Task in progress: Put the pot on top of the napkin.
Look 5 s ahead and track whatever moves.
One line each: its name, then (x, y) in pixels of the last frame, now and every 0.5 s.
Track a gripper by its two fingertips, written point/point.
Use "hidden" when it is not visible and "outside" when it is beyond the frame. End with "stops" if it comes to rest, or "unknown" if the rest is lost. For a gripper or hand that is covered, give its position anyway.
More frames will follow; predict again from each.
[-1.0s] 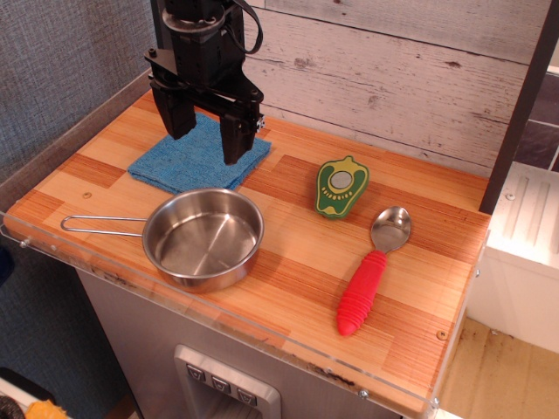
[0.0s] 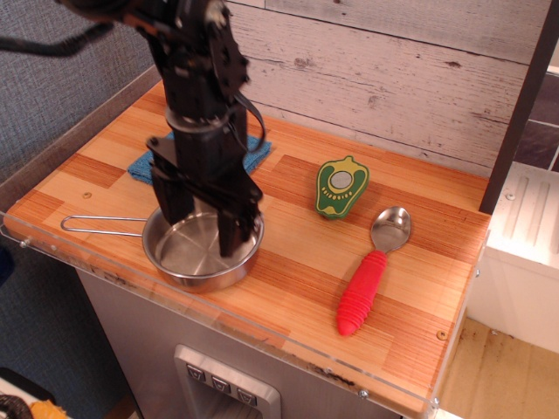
silver pot with wire handle: (201, 239) (201, 239) (201, 239) (200, 238) (198, 232) (209, 186) (190, 100) (185, 115) (179, 130) (184, 136) (189, 142)
black robot gripper: (176, 221)/(227, 254) (194, 241)/(241, 280) (210, 257)/(247, 291) (221, 261)/(239, 279) (221, 249)/(232, 259) (210, 174)/(219, 181) (189, 78)/(197, 84) (191, 95)/(199, 101) (191, 113)/(200, 120) (184, 118)/(210, 131) (176, 123)/(220, 142)

